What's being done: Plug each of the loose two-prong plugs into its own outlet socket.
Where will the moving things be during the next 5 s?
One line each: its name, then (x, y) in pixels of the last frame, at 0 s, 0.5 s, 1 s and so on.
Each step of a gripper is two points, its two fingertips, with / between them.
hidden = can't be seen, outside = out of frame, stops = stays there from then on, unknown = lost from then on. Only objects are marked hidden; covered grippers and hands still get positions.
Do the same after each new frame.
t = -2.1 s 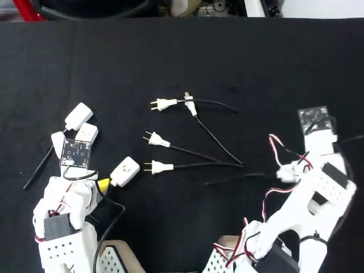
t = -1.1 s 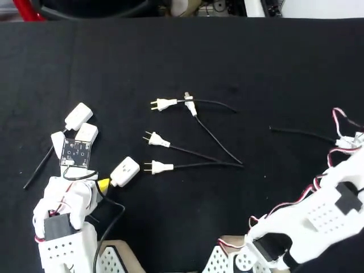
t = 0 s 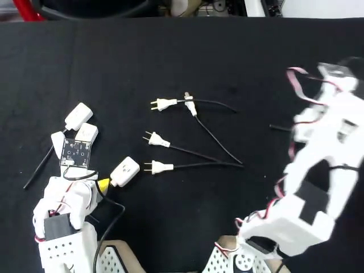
white two-prong plug with black cord: (166, 104) (166, 104) (166, 104) (166, 104) (166, 104) (166, 104) (166, 103) (167, 101) (166, 98) stops
white two-prong plug with black cord: (191, 105) (191, 105) hidden hidden hidden hidden hidden hidden hidden hidden (197, 101)
right gripper: (311, 126)/(326, 131) (216, 115)/(233, 115) (177, 110)/(193, 110) (172, 107)/(187, 110) (172, 106)/(187, 110) (173, 104)/(187, 110) (175, 102)/(188, 109) (180, 100)/(193, 108) (188, 98)/(201, 107) (197, 97)/(209, 107) (206, 96)/(219, 106)

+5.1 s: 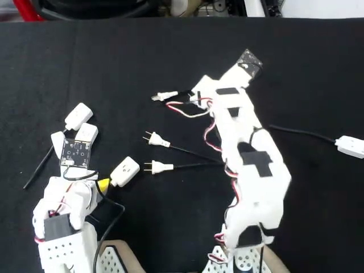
white two-prong plug with black cord: (166, 96) (166, 96) (166, 96) (166, 100) (166, 103) (166, 103) (166, 102) (189, 97) (212, 93) hidden hidden
white two-prong plug with black cord: (197, 101) (197, 101) (197, 102) (197, 102) (197, 103) (197, 103) (197, 103) (202, 100) (206, 98) stops
right gripper: (208, 96)/(221, 106) (216, 89)/(227, 100) (222, 87)/(234, 96) (235, 86)/(245, 96) (231, 88)/(241, 97) (216, 91)/(226, 100) (222, 94)/(229, 98) (221, 91)/(228, 94) (220, 88)/(227, 89) (215, 92)/(222, 92) (213, 98)/(220, 95)

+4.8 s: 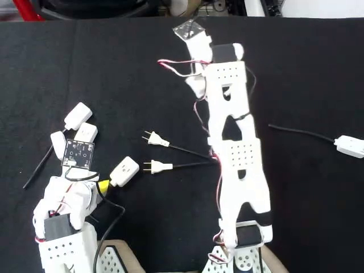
white two-prong plug with black cord: hidden hidden (230, 94) hidden hidden (236, 96) (215, 89) (192, 116) hidden hidden hidden
right gripper: (210, 98)/(216, 96) (219, 97)/(225, 95) (227, 96)/(234, 95) (226, 98)/(233, 97) (223, 100)/(230, 100) (229, 97)/(235, 95) (219, 93)/(224, 88) (203, 120)/(206, 114) (198, 138)/(200, 132) (198, 136)/(201, 130) (198, 134)/(202, 128)

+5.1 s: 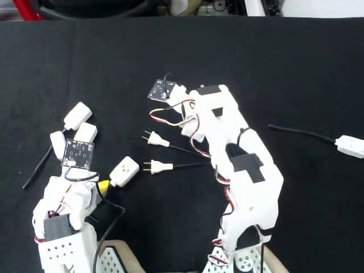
white two-prong plug with black cord: hidden hidden (186, 119) (179, 130) (167, 147) (156, 165) (154, 163) (154, 163) (171, 153) (188, 143) (205, 133)
left gripper: (81, 173)/(109, 181) (81, 173)/(109, 181) (81, 171)/(109, 178) (89, 164)/(120, 171) (104, 155)/(138, 163) (119, 146)/(156, 155) (110, 135)/(148, 141) (107, 133)/(144, 137) (91, 139)/(127, 142) (75, 144)/(110, 147) (59, 150)/(93, 152)
right gripper: (198, 133)/(202, 127) (198, 132)/(202, 126) (195, 128)/(199, 122) (184, 136)/(188, 130) (170, 153)/(174, 146) (155, 169)/(159, 162) (154, 168)/(158, 160) (154, 167)/(158, 159) (169, 158)/(173, 150) (184, 148)/(189, 142) (200, 139)/(205, 134)

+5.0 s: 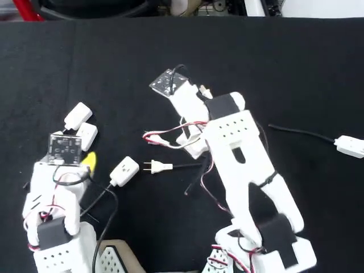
white two-prong plug with black cord: (205, 133) (206, 133) (208, 132) (209, 131) (208, 131) (208, 131) (216, 129) (237, 124) (249, 122) stops
white outlet socket with black cord: (85, 138) (85, 138) (85, 138) (85, 138) (84, 139) (81, 141) (79, 143) hidden (148, 181) (152, 180) (153, 180)
white outlet socket with black cord: (60, 146) (60, 146) (60, 146) (60, 146) (60, 146) (59, 147) (56, 148) hidden (85, 147) stops
left gripper: (59, 150)/(93, 152) (54, 150)/(85, 149) (49, 150)/(76, 145) (44, 151)/(67, 142) (57, 155)/(68, 151) (59, 153)/(65, 151) (67, 151)/(73, 151) (105, 170)/(109, 174) (133, 188)/(136, 194) (135, 186)/(139, 193) (136, 174)/(145, 187)
right gripper: (200, 139)/(205, 134) (201, 138)/(207, 133) (203, 137)/(208, 132) (204, 136)/(210, 131) (203, 136)/(209, 131) (202, 136)/(208, 131) (211, 134)/(217, 129) (232, 129)/(239, 124) (243, 126)/(250, 122) stops

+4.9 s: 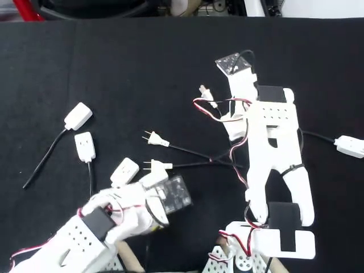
white two-prong plug with black cord: (249, 122) (249, 122) (249, 122) (241, 125) (201, 135) (168, 145) (168, 155) (208, 151) (257, 152) (262, 163) (264, 164)
white outlet socket with black cord: (153, 180) (154, 179) (159, 189) (160, 197) (161, 201) stops
left gripper: (135, 184)/(140, 194) (140, 135)/(162, 159) (129, 159)/(156, 184) (121, 153)/(148, 172) (82, 165)/(108, 176) (52, 178)/(79, 181) (55, 179)/(83, 183) (72, 178)/(98, 189) (95, 180)/(117, 198) (138, 187)/(146, 215) (158, 186)/(160, 214)
right gripper: (243, 126)/(250, 122) (243, 126)/(250, 122) (243, 126)/(250, 122) (236, 130)/(243, 126) (197, 141)/(203, 136) (164, 152)/(169, 146) (165, 161)/(170, 155) (204, 155)/(211, 151) (252, 155)/(259, 153) (258, 164)/(265, 162) (260, 165)/(267, 163)

